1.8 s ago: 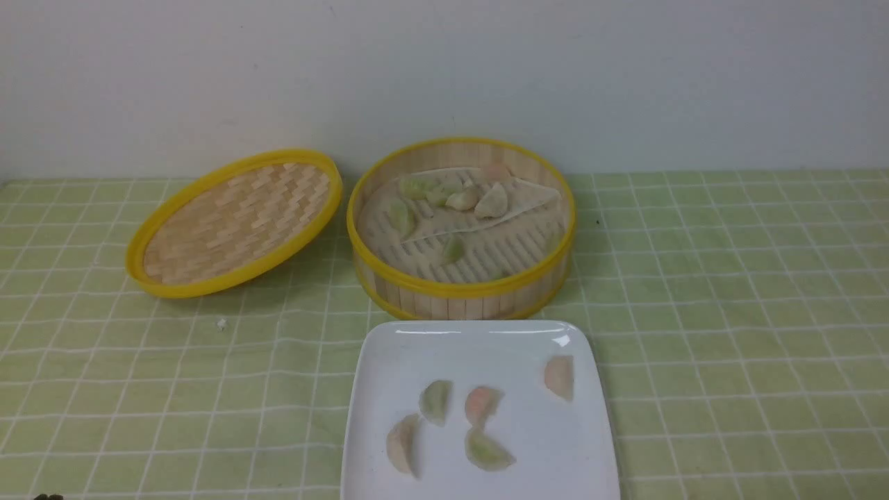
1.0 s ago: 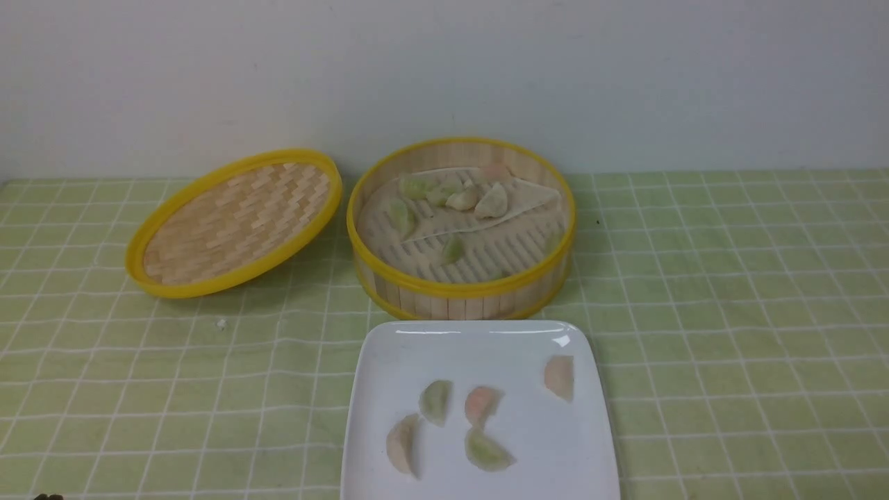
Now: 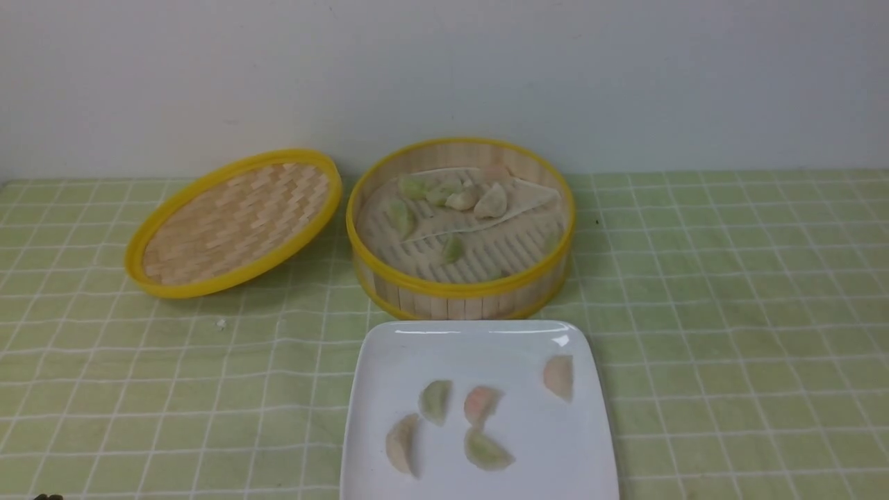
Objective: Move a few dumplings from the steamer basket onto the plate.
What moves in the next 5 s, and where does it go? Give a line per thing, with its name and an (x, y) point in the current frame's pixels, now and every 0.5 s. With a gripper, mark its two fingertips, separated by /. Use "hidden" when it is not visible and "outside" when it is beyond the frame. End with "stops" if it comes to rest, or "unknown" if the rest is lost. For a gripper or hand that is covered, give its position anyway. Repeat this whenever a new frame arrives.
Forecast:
robot's right gripper: outside (758, 100)/(758, 100) (534, 72)/(534, 72) (525, 177)/(539, 174) (532, 230)/(568, 219) (518, 229)/(554, 219) (500, 248)/(535, 238) (516, 211)/(552, 199) (525, 232)/(559, 218) (496, 239)/(530, 227) (517, 225)/(551, 210)

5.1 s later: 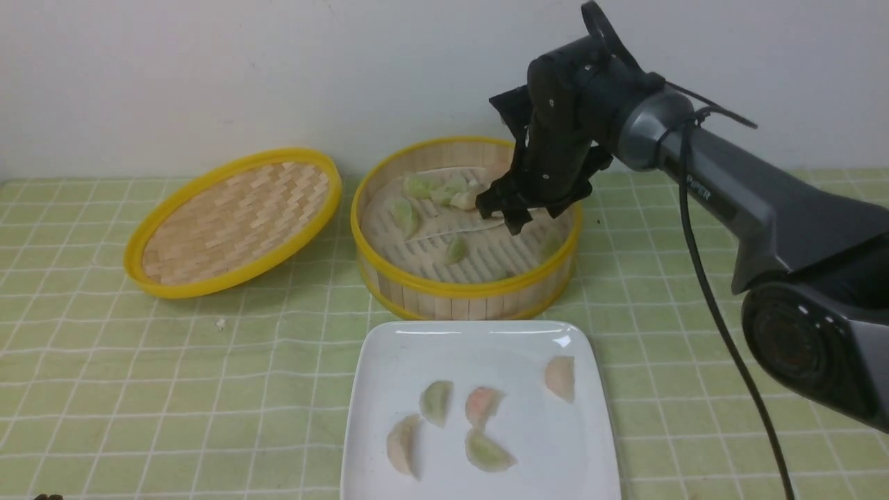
pale green dumpling: (550, 244) (545, 247) (539, 249) (554, 324) (568, 400) (527, 394) (511, 392) stops
pale green dumpling: (497, 278) (497, 278) (497, 278) (497, 278) (497, 278) (497, 278) (497, 278) (506, 270) (521, 257) (547, 424) (563, 412)
robot's right gripper: (515, 225)/(549, 211) (521, 242)/(556, 229) (522, 245)/(531, 242) (524, 132)/(533, 130) (548, 384)/(558, 381) (472, 260)/(526, 246) (461, 254)/(503, 241) (474, 286)/(505, 277) (493, 197)/(511, 193) (535, 379)/(561, 371) (489, 159)/(537, 151)

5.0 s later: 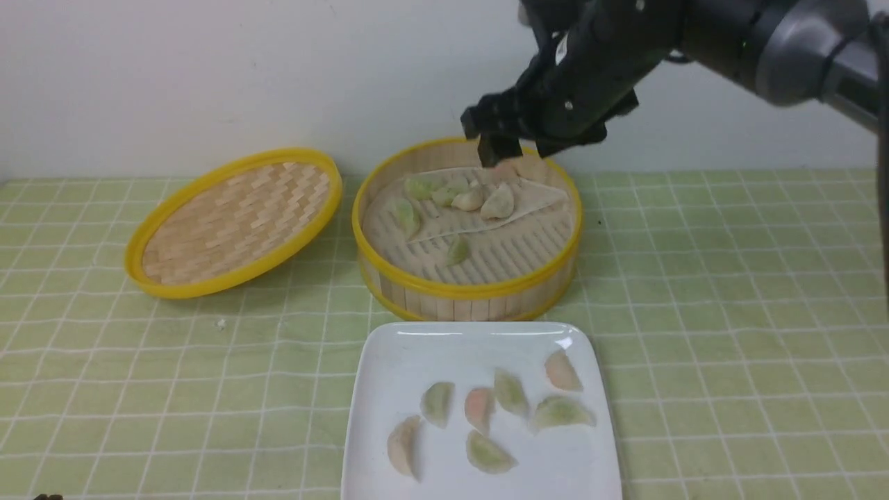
white dumpling: (497, 203) (497, 203) (499, 204) (510, 190) (527, 167) (529, 394) (499, 432) stops
robot's right gripper: (489, 159)/(537, 151) (479, 178)/(520, 174) (479, 194)/(518, 191) (494, 209)/(518, 206) (519, 136)/(547, 132) (518, 384)/(547, 374) (505, 421)/(559, 400) (652, 204)/(653, 203) outside outside outside

